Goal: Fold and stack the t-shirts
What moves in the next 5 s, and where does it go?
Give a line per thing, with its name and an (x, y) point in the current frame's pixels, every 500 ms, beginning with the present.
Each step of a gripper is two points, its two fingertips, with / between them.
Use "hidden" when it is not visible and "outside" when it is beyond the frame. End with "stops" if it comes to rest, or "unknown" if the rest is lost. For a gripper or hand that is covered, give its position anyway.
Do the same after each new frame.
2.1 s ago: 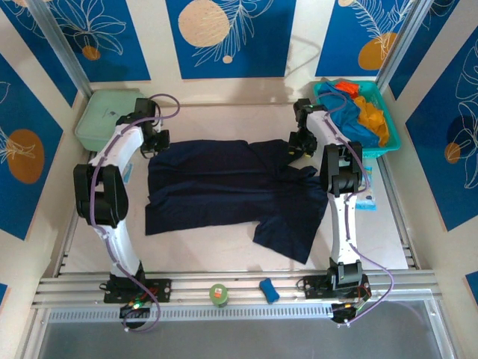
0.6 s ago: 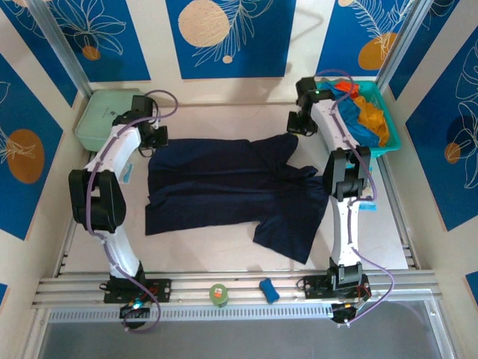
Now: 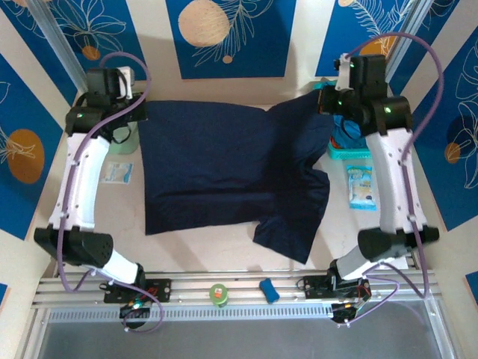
navy blue t-shirt: (239, 169) (243, 169) (261, 181) (255, 191) (235, 181) (230, 174) (228, 172) (225, 170) (225, 171) stops
robot's left gripper: (140, 105)/(141, 105) (116, 101)/(117, 100) (78, 105)/(79, 105) (43, 112)/(43, 112) (87, 81)/(87, 81) (143, 91)/(143, 91) (154, 93)/(155, 93) (154, 105)/(154, 105) (149, 103)/(149, 104) (146, 102)/(147, 102) (145, 118)/(146, 119)
robot's right gripper: (326, 97)/(326, 97) (375, 110)/(375, 110) (444, 135)/(444, 135) (460, 134)/(460, 134) (368, 59)/(368, 59) (320, 62)/(320, 62) (301, 88)/(301, 88) (302, 109)/(302, 109) (303, 124)/(303, 124) (302, 135)/(302, 135) (291, 147)/(291, 147)

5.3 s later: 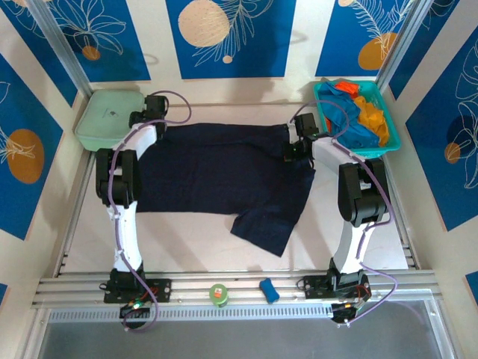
robot's left gripper: (135, 121)/(150, 124) (128, 124)/(151, 129) (113, 116)/(139, 118) (107, 136)/(136, 132) (114, 154)/(143, 150) (115, 156)/(144, 152) (114, 156)/(143, 151) (116, 161)/(144, 157) (115, 162)/(144, 157) (103, 173)/(133, 164) (119, 212)/(138, 200)
robot's right gripper: (288, 154)/(288, 154) (285, 166)/(289, 165) (279, 167)/(291, 165) (270, 130)/(280, 130) (263, 138)/(272, 140) (260, 142)/(269, 143) (261, 142)/(263, 143) (251, 158)/(254, 159) (255, 143)/(259, 145) (254, 164)/(257, 166) (280, 159)/(284, 161)

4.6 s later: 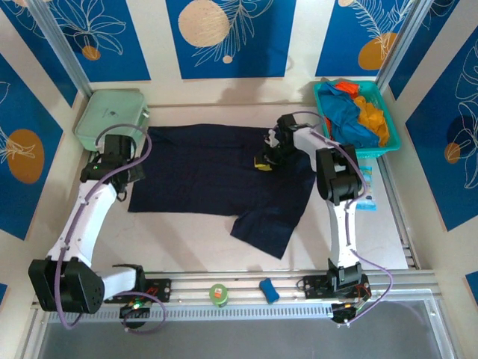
robot's left gripper: (101, 179)/(131, 169) (123, 213)/(139, 202) (126, 217)/(140, 204) (132, 220)/(143, 208) (134, 219)/(142, 211) (137, 216)/(140, 213) (139, 213)/(139, 213) (147, 196)/(147, 196) (150, 193)/(151, 192) stops
robot's right gripper: (257, 166)/(260, 167) (284, 167)/(287, 168) (302, 182)/(302, 182) (307, 175)/(307, 175) (306, 175)/(306, 175) (305, 169)/(305, 169) (287, 144)/(298, 142) (274, 199)/(279, 179) (298, 257)/(291, 243) (294, 257)/(288, 247) (289, 250)/(289, 250)

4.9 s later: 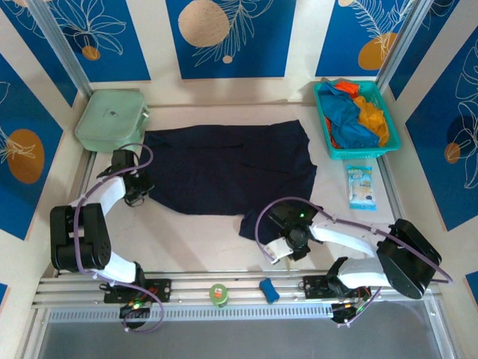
navy blue t-shirt: (232, 176) (232, 177) (240, 185) (240, 187) (236, 179) (234, 171) (232, 169) (231, 169) stops
robot's left gripper: (148, 190)/(148, 190) (147, 198)/(147, 197) (140, 207)/(140, 207) (139, 210)/(139, 210) (140, 195)/(140, 195) (141, 186)/(141, 186) (142, 184)/(143, 184) (142, 180)/(143, 180) (143, 178)/(143, 178) (142, 171)/(142, 171) (138, 172)/(149, 164)
robot's right gripper: (291, 253)/(289, 249) (296, 241)/(296, 241) (312, 251)/(312, 251) (301, 220)/(301, 220) (293, 178)/(293, 178) (291, 152)/(291, 152) (284, 149)/(284, 149) (283, 144)/(283, 144) (285, 146)/(285, 146) (285, 152)/(292, 146) (292, 160)/(300, 154)

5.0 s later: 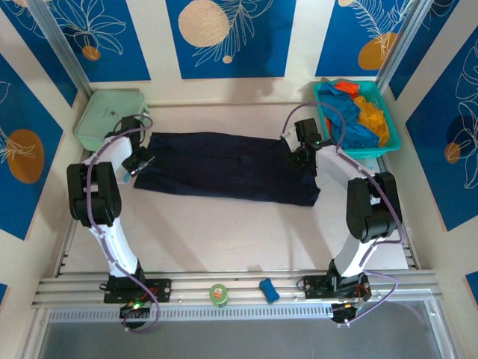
navy blue t-shirt: (229, 167) (229, 167) (229, 167) (223, 166) (216, 165) (215, 165) (215, 165) (215, 165) (215, 165) (214, 167) (216, 175)
small white and blue tissue packet: (116, 173) (116, 173) (116, 173) (115, 178) (115, 183) hidden (115, 184) stops
robot's left gripper: (138, 172)/(149, 164) (143, 164)/(152, 158) (176, 170)/(176, 170) (169, 182)/(169, 182) (180, 200)/(181, 200) (161, 168)/(172, 167) (149, 176)/(156, 175) (154, 193)/(160, 192) (152, 187)/(159, 186) (156, 184)/(161, 184) (171, 213)/(177, 214)
robot's right gripper: (291, 159)/(300, 154) (294, 158)/(303, 157) (289, 189)/(289, 189) (287, 181)/(287, 181) (284, 152)/(284, 152) (277, 152)/(278, 152) (250, 171)/(251, 171) (247, 167)/(248, 167) (249, 167)/(250, 167) (250, 164)/(251, 164) (250, 158)/(251, 159)

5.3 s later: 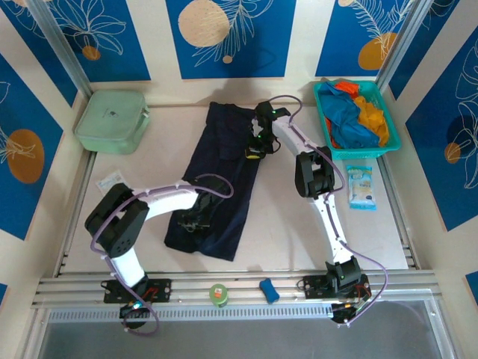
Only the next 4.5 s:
navy blue t-shirt: (221, 182) (237, 179) stops
robot's left gripper: (189, 226)/(195, 227) (222, 229)/(230, 229) (216, 221)/(229, 222) (205, 221)/(217, 223) (202, 223)/(214, 225) (196, 220)/(207, 223) (193, 219)/(207, 223) (191, 216)/(208, 219) stops
robot's right gripper: (250, 158)/(251, 158) (256, 152)/(258, 153) (261, 162)/(271, 161) (254, 197)/(262, 196) (255, 200)/(258, 200) (256, 201)/(256, 201) (250, 203)/(256, 202) (253, 206)/(257, 205) (256, 207)/(256, 207) (253, 208)/(253, 208)

